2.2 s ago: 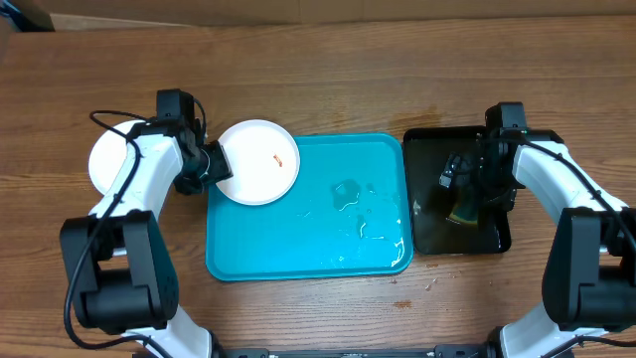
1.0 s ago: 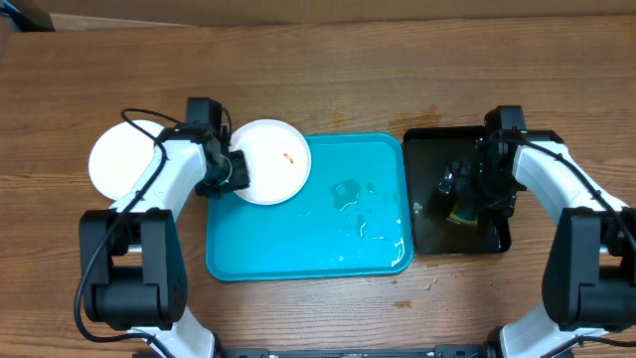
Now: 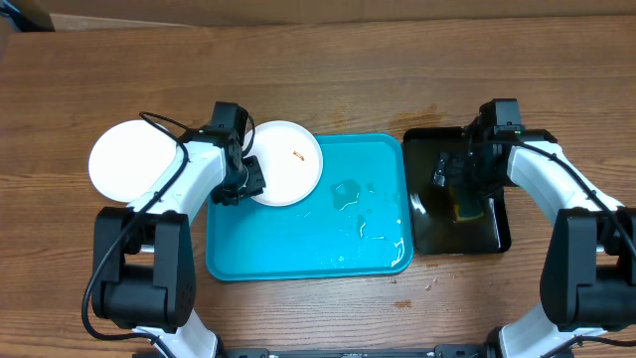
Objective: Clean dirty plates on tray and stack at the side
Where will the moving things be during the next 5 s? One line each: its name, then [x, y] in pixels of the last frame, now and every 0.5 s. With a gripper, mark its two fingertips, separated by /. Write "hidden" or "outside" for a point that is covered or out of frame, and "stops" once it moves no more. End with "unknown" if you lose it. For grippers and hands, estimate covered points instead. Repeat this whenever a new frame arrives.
white plate with sauce stain: [281, 163] [293, 188] [293, 188] [293, 188] [293, 188] [299, 188] [304, 189] [307, 189] [306, 188] [305, 187] [306, 163]
green and yellow sponge: [467, 200] [457, 204] [455, 200] [453, 196] [451, 193] hidden hidden [335, 199] [370, 186] [412, 172] [448, 186]
robot's left gripper: [241, 196]/[255, 191] [252, 199]/[253, 199] [246, 202]/[257, 199] [249, 200]/[255, 199] [252, 198]/[253, 198] [261, 198]/[261, 198] [267, 199]/[267, 199] [268, 199]/[268, 199] [268, 200]/[268, 200] [267, 200]/[267, 200] [258, 165]/[258, 165]
robot's right gripper: [434, 179]/[472, 189] [453, 198]/[459, 199] [447, 214]/[459, 217] [451, 207]/[452, 207] [448, 186]/[448, 186] [435, 182]/[436, 182] [345, 167]/[345, 167] [342, 188]/[343, 188] [308, 200]/[308, 200] [394, 156]/[394, 156] [452, 186]/[452, 186]

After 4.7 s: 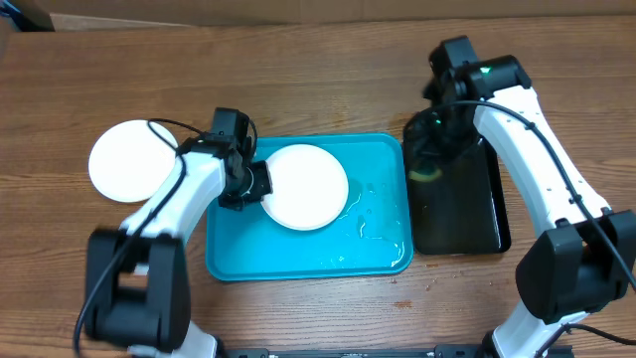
white plate with sauce stain: [304, 187] [313, 157] [313, 140] [244, 138] [138, 145] [132, 155] [133, 159] stops
green and yellow sponge: [425, 167] [449, 192] [456, 200] [460, 199] stops
robot's left gripper: [261, 194]/[261, 194] [268, 161]/[268, 161] [272, 135]/[272, 135] [229, 134]/[229, 134] [98, 177]/[99, 177] [97, 176]/[98, 176] [93, 190]/[119, 154] [157, 157]/[184, 129] stops
robot's right gripper: [428, 160]/[428, 160] [452, 198]/[452, 198] [453, 195]/[456, 195] [434, 183]/[482, 191] [432, 177]/[480, 185] [432, 177]/[480, 185] [432, 177]/[480, 185] [432, 177]/[480, 185] [432, 174]/[480, 182] [488, 127]/[551, 140] outside

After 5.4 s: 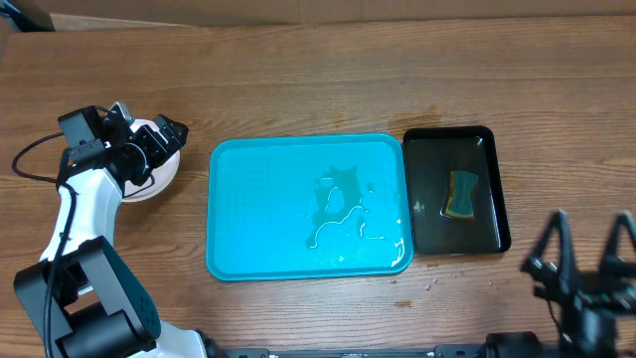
robot's left gripper: [159, 156]/[186, 128] [159, 156]/[186, 128] [159, 156]/[186, 128] [159, 156]/[186, 128] [159, 156]/[186, 128] [159, 156]/[187, 128] [188, 114]/[234, 100] [161, 151]/[223, 155] [166, 192]/[226, 206] [180, 196]/[232, 199] [192, 211]/[240, 209]
robot's right gripper: [554, 211]/[616, 213] [492, 189]/[543, 190] [477, 195]/[525, 198] [456, 206]/[506, 198] stops

